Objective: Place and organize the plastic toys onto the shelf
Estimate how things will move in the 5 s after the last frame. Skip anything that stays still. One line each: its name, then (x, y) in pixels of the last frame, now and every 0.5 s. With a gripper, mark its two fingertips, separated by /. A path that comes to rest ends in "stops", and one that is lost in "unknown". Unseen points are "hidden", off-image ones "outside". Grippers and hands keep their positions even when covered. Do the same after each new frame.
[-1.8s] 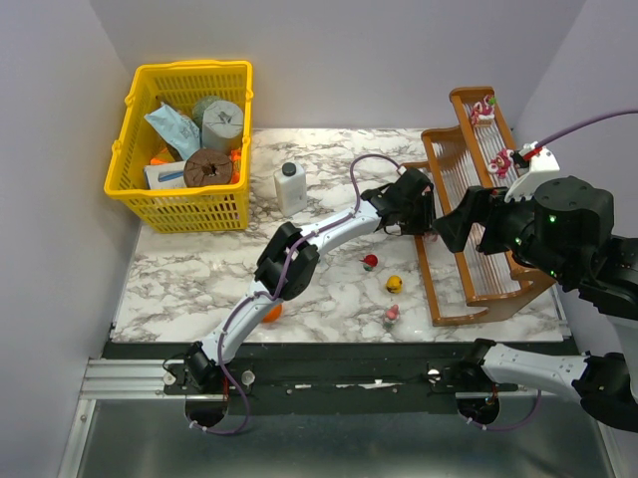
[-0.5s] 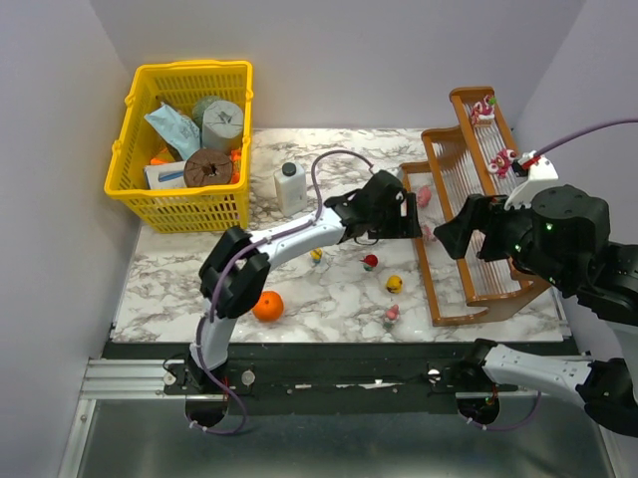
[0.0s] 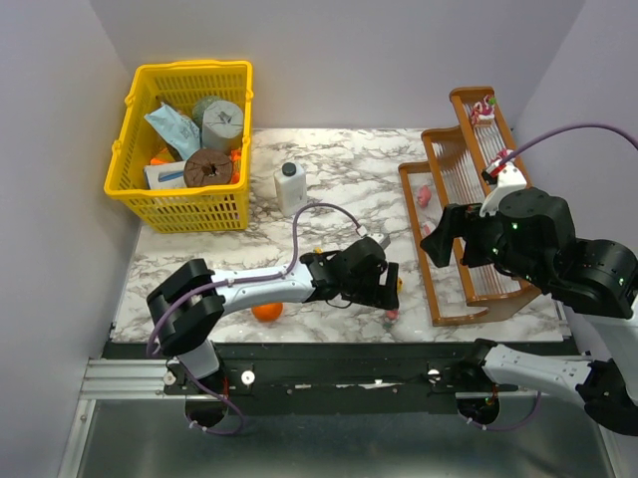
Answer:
pink bunny toy: (391, 315) (391, 315) hidden hidden hidden (398, 302) (420, 289) hidden hidden hidden hidden
robot's left gripper: (369, 298)/(397, 303) (385, 299)/(410, 310) (382, 309)/(403, 319) (385, 312)/(401, 320) (386, 313)/(399, 319) (393, 301)/(407, 306) (413, 281)/(428, 282) (428, 281)/(444, 280) (431, 279)/(447, 278) stops
robot's right gripper: (424, 241)/(462, 235) (425, 242)/(463, 237) (426, 242)/(464, 237) (425, 242)/(462, 237) (423, 240)/(460, 235) (423, 239)/(461, 234) (429, 234)/(467, 230) (438, 237)/(475, 233) stops

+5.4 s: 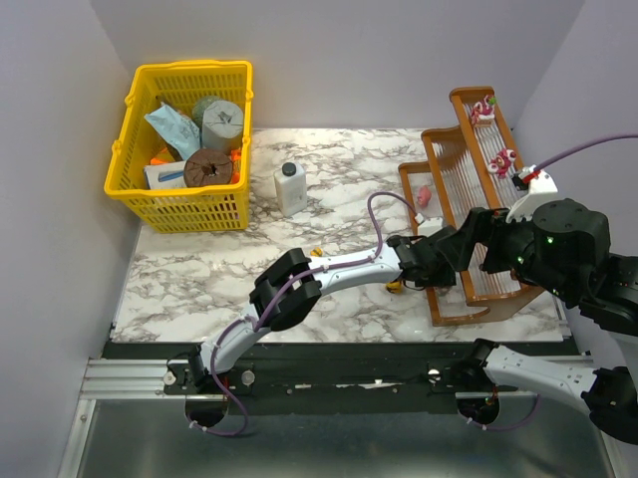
robot's left gripper: (434, 283)/(452, 282) (427, 283)/(453, 282) (428, 281)/(454, 281) (433, 278)/(458, 278) (432, 275)/(457, 275) (417, 265)/(444, 265) (353, 266)/(379, 258) (356, 264)/(380, 256) (360, 263)/(380, 256) (364, 264)/(381, 257) (366, 263)/(380, 258)
robot's right gripper: (439, 241)/(477, 236) (438, 242)/(476, 237) (436, 242)/(475, 237) (436, 242)/(475, 237) (434, 243)/(473, 238) (433, 242)/(471, 237) (421, 242)/(458, 239) (419, 240)/(455, 238) stops

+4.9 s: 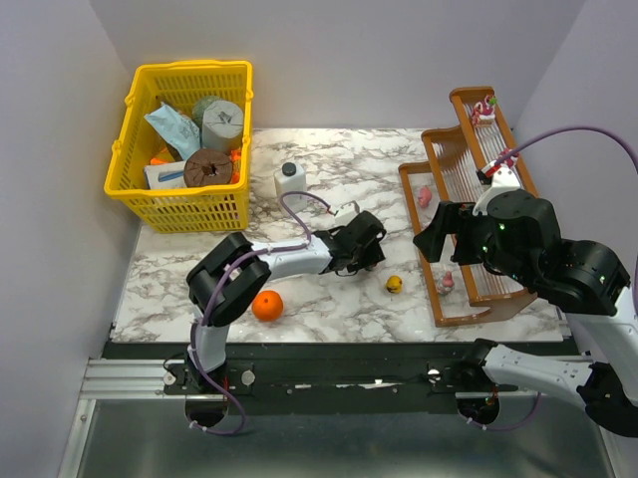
red and green toy: (370, 263) (371, 262) hidden (413, 261) hidden (477, 264) hidden hidden hidden hidden hidden
robot's left gripper: (365, 263)/(382, 256) (368, 261)/(379, 258) (380, 251)/(393, 250) (425, 254)/(439, 255) (473, 255)/(487, 255) (476, 265)/(490, 266) (477, 268)/(490, 270) (478, 269)/(491, 272) (478, 269)/(492, 273) (477, 268)/(493, 274) (478, 266)/(497, 273)
robot's right gripper: (417, 237)/(455, 235) (417, 237)/(455, 235) (422, 229)/(460, 227) (450, 218)/(489, 215) (467, 220)/(503, 214) (466, 223)/(503, 217) (460, 228)/(497, 221) stops

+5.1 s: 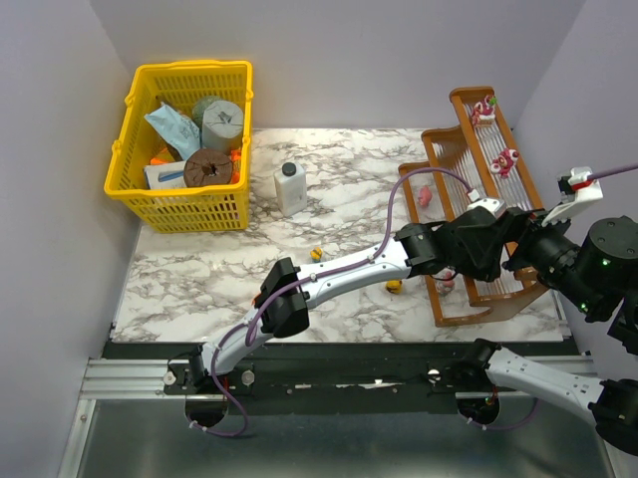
robot's left gripper: (478, 266)/(498, 273) (473, 266)/(493, 272) (469, 260)/(493, 268) (455, 262)/(479, 270) (406, 254)/(430, 255) (322, 256)/(347, 245) (298, 264)/(320, 250) (303, 259)/(322, 247) (310, 260)/(323, 252) (316, 254)/(325, 250) (330, 241)/(340, 238)

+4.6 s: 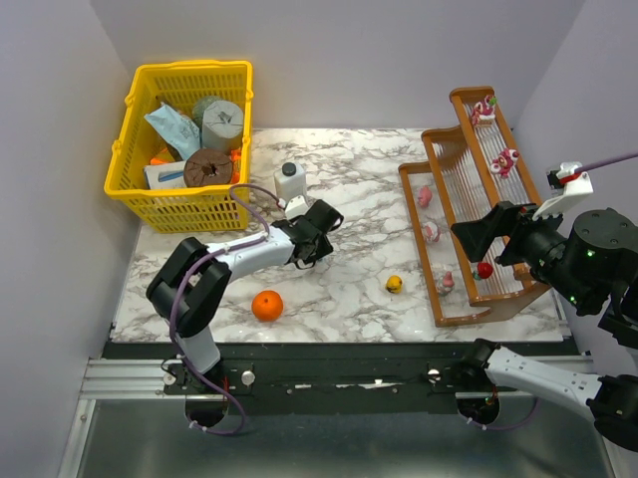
yellow and blue toy: hidden hidden hidden (443, 241) hidden hidden hidden (341, 273) hidden (341, 271) hidden
robot's left gripper: (316, 254)/(325, 250) (340, 235)/(351, 232) (411, 235)/(423, 235) (447, 231)/(459, 231) (452, 230)/(464, 230) (425, 234)/(437, 234) (345, 265)/(356, 264) (339, 272)/(350, 272) (333, 267)/(355, 266) (302, 249)/(326, 244) (229, 239)/(256, 227)
robot's right gripper: (455, 223)/(493, 218) (455, 223)/(493, 218) (456, 222)/(494, 217) (462, 224)/(500, 219) (463, 227)/(501, 223) (448, 229)/(488, 224) (411, 251)/(446, 242) (392, 255)/(424, 245) (383, 253)/(418, 244) (365, 248)/(401, 240) (322, 276)/(353, 265)

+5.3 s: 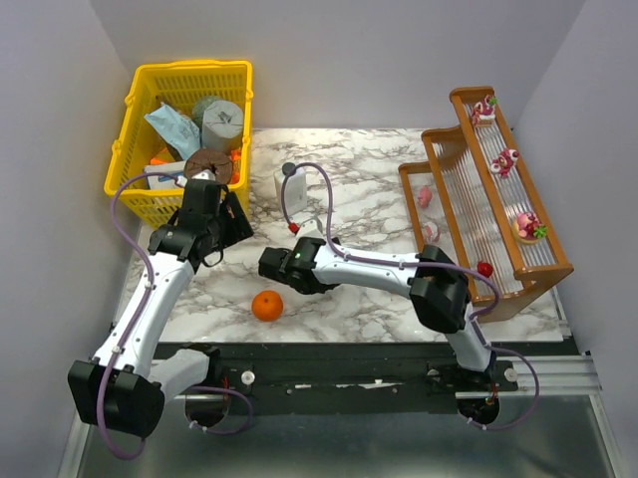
robot's right gripper: (329, 280)/(352, 271) (333, 275)/(351, 266) (337, 267)/(349, 261) (340, 268)/(349, 264) (350, 256)/(359, 251) (413, 206)/(424, 201) (458, 199)/(470, 194) (462, 207)/(473, 202) (467, 208)/(478, 204) stops

